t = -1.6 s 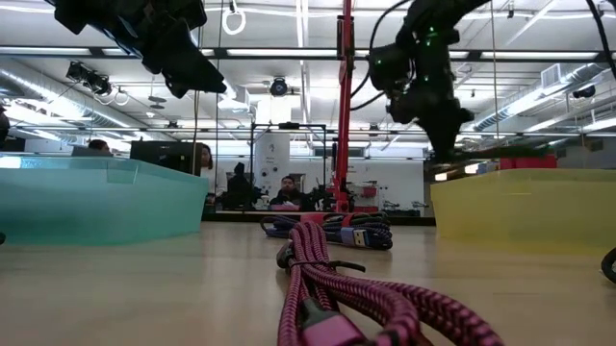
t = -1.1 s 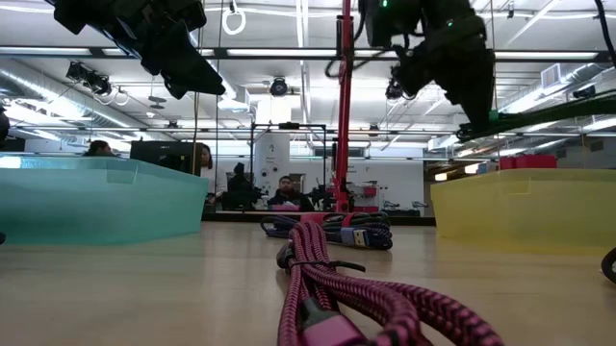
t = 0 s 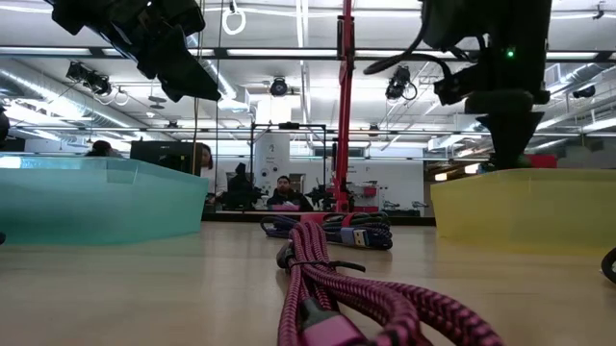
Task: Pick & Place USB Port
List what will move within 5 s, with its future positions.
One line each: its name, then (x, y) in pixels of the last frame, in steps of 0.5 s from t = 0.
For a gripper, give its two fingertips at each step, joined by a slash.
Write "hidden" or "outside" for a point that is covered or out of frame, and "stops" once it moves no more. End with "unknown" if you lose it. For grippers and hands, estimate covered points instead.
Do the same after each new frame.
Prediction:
black cable with red strap: (354, 223) (354, 223) (354, 223) (354, 223) (354, 223) (354, 223) (339, 197) (320, 164) (308, 144) hidden hidden
robot's left gripper: (219, 97)/(216, 90) (220, 99)/(218, 92) (221, 97)/(219, 90) (222, 96)/(220, 90) (222, 96)/(220, 90) (222, 96)/(219, 90) (221, 97)/(219, 90) (222, 96)/(220, 90) (239, 69)/(237, 61) outside outside
robot's right gripper: (505, 175)/(507, 172) (433, 155)/(440, 155) (359, 140)/(370, 146) (350, 180)/(362, 185) (344, 195)/(361, 200) (344, 222)/(361, 221) (342, 230)/(359, 230) (342, 222)/(344, 222) (281, 79)/(282, 81) outside outside

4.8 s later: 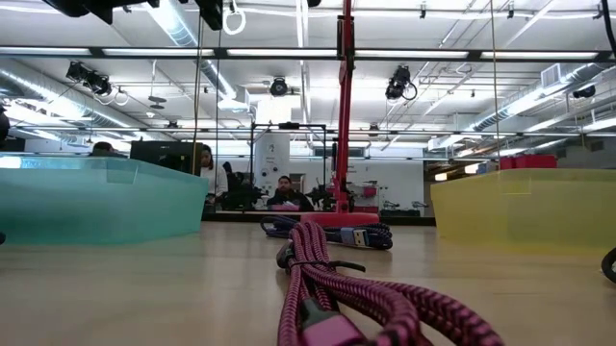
black cable with red strap: hidden (272, 5) (269, 5) (234, 61) (157, 118) (54, 137) (46, 151) hidden hidden hidden hidden
robot's left gripper: outside outside outside (253, 2)/outside (196, 76)/(196, 71) (89, 140)/(89, 137) (74, 142)/(73, 136) (105, 133)/(101, 119) (140, 118)/(135, 105) stops
robot's right gripper: outside outside outside (256, 16)/(263, 31) (289, 78)/(297, 86) (289, 80)/(296, 86) (288, 77)/(294, 84) (285, 91)/(292, 102) (307, 118)/(313, 128) (302, 167)/(307, 171) (315, 185)/(324, 189)

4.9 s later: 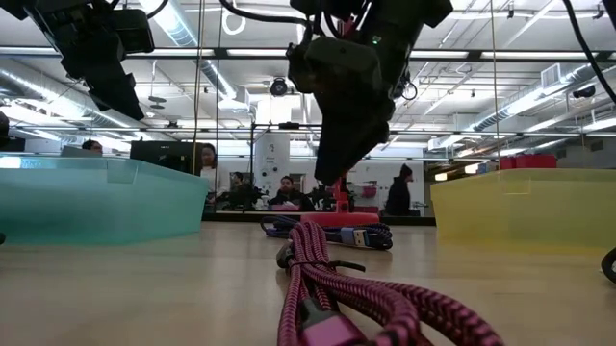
blue braided USB cable: (327, 234) (327, 234) (326, 232) (324, 202) (404, 136) (520, 111) hidden hidden hidden hidden hidden
robot's left gripper: (142, 117)/(137, 105) (142, 117)/(137, 105) (142, 117)/(136, 105) (142, 117)/(137, 105) (144, 118)/(139, 106) (144, 118)/(139, 107) (145, 119)/(141, 107) (149, 118)/(145, 107) (152, 115)/(149, 104) stops
robot's right gripper: (319, 181)/(327, 186) (313, 211)/(324, 213) (308, 234)/(320, 233) (316, 237)/(317, 236) (386, 138)/(386, 139) (523, 104)/(523, 104) (570, 159)/(570, 159) (579, 194)/(586, 194) (530, 128)/(536, 138) outside outside

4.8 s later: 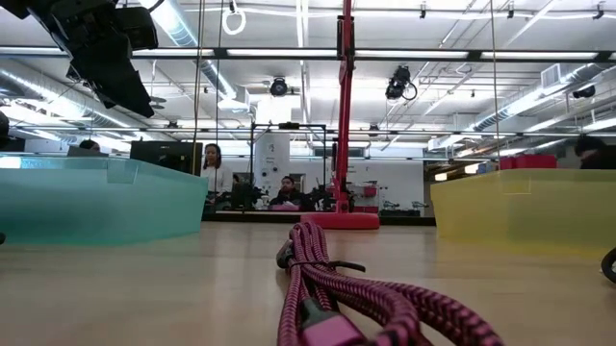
dark navy cable bundle: hidden hidden hidden hidden hidden hidden hidden (599, 121) (573, 142) hidden hidden
robot's right gripper: outside outside outside outside outside outside outside (599, 128)/(599, 128) (567, 148)/(567, 148) (550, 157)/(555, 154) (490, 123)/(501, 130)

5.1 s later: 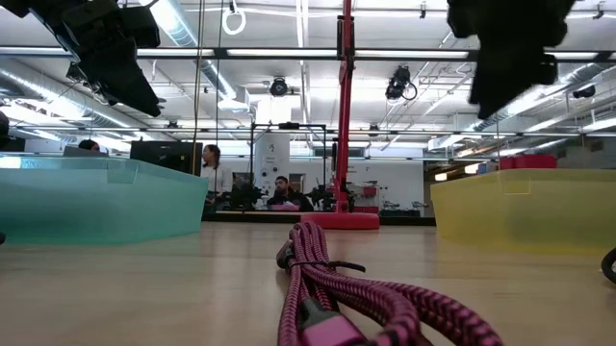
black USB cable bundle: (612, 266) (612, 266) (612, 267) (592, 262) (506, 211) (334, 92) (254, 36) (239, 5) (242, 5) (243, 6) (201, 73)
robot's left gripper: (159, 113)/(157, 104) (156, 113)/(154, 103) (156, 113)/(154, 102) (156, 113)/(154, 102) (157, 112)/(155, 101) (190, 59)/(184, 40) (206, 25)/(198, 4) outside outside outside (219, 62)/(219, 62)
robot's right gripper: (472, 106)/(482, 120) (526, 55)/(522, 95) outside outside (496, 217)/(496, 217) (299, 80)/(299, 80) (240, 2)/(240, 2) outside outside outside (239, 1)/(242, 9)

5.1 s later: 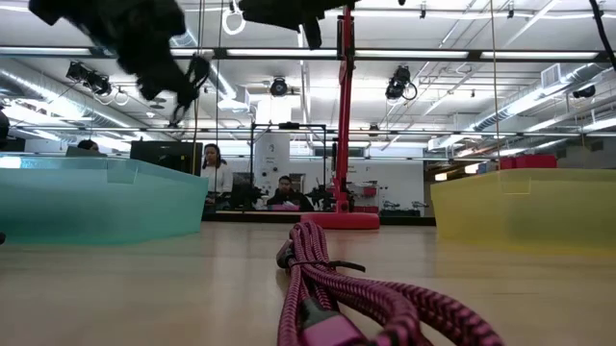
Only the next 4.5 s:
black USB cable bundle: (191, 88) (125, 113) (59, 137) hidden hidden hidden hidden hidden hidden hidden
short black USB cable: (1, 237) (1, 237) (1, 237) (1, 237) (1, 237) (1, 237) (1, 237) (21, 237) (119, 235) (197, 233)
robot's left gripper: (200, 89)/(200, 89) (88, 154)/(88, 154) (54, 154)/(54, 153) (64, 154)/(62, 146) (69, 132)/(60, 109) outside outside outside outside outside
robot's right gripper: (240, 7)/(244, 16) (247, 27)/(252, 34) (250, 46)/(255, 54) (249, 43)/(253, 51) (251, 49)/(256, 56) (251, 52)/(256, 59) (251, 53)/(256, 60) (251, 53)/(256, 60) (252, 54)/(257, 61) (254, 58)/(258, 65)

